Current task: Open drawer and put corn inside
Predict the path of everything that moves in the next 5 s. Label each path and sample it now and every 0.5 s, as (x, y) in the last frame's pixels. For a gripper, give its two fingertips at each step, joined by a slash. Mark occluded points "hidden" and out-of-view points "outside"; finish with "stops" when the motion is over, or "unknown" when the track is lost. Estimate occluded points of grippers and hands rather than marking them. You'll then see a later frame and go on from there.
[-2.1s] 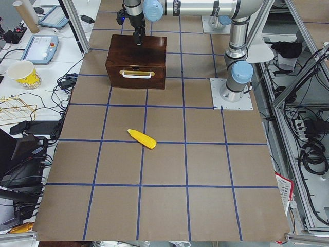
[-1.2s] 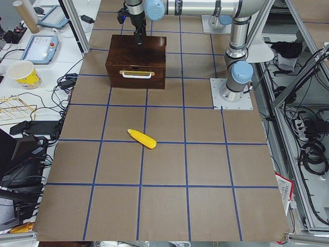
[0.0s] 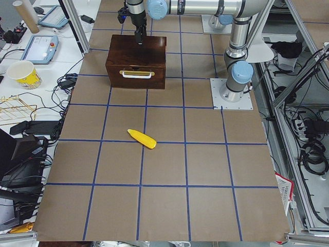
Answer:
robot's left gripper: (142, 47)/(145, 36) (142, 47)/(145, 36) (140, 52)/(143, 41) (137, 71)/(140, 58) (132, 82)/(136, 69) (131, 92)/(135, 78) stops

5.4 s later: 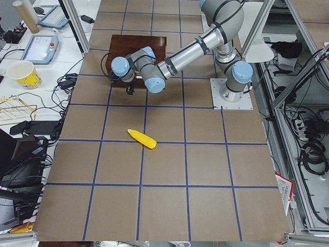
wooden drawer with white handle: (136, 68) (136, 69) (136, 69) (136, 70) (136, 71) (136, 72) (136, 73) (136, 75) (136, 77) (135, 79) (135, 81)
robot's left gripper: (133, 91)/(135, 77) (132, 91)/(134, 77) (131, 92)/(134, 78) (130, 93)/(133, 80) (130, 95)/(133, 81) (129, 95)/(133, 82) (129, 97)/(133, 83) (129, 99)/(133, 86) (128, 102)/(132, 88) (128, 104)/(132, 90) (128, 106)/(132, 92)

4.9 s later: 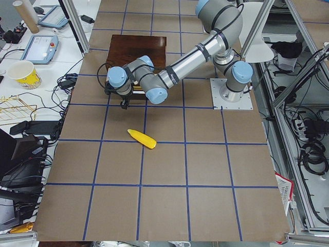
robot's left gripper: (128, 106)/(132, 92) (128, 107)/(132, 93) (128, 109)/(133, 95) (128, 110)/(133, 96) (127, 104)/(131, 89) (127, 107)/(131, 92) (130, 123)/(138, 108) (135, 132)/(143, 119) (138, 137)/(148, 125) (140, 143)/(150, 132) (140, 146)/(150, 135)

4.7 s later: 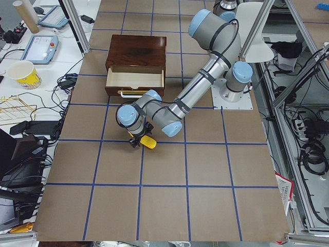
yellow corn cob: (142, 139) (141, 137) (139, 135) (138, 133) (131, 113) (126, 94) (123, 82) (124, 82) (124, 81) (125, 80) (127, 77)
robot's left gripper: (139, 145)/(150, 134) (141, 145)/(150, 136) (144, 143)/(148, 138) (141, 137)/(143, 134) (133, 116)/(136, 112) (130, 95)/(132, 92) (128, 82)/(129, 79) (129, 80)/(130, 77) (129, 83)/(130, 80) (130, 83)/(131, 80) (131, 80)/(133, 71)

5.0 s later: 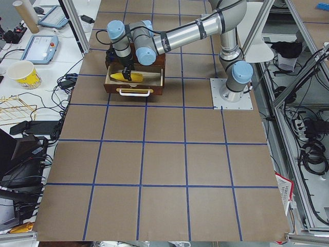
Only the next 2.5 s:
yellow corn cob: (127, 77) (127, 80) (128, 83) stops
robot's left gripper: (131, 80)/(133, 71) (132, 76)/(135, 65) (133, 66)/(136, 55) (138, 49)/(140, 39) (145, 42)/(147, 32) (148, 41)/(149, 31)

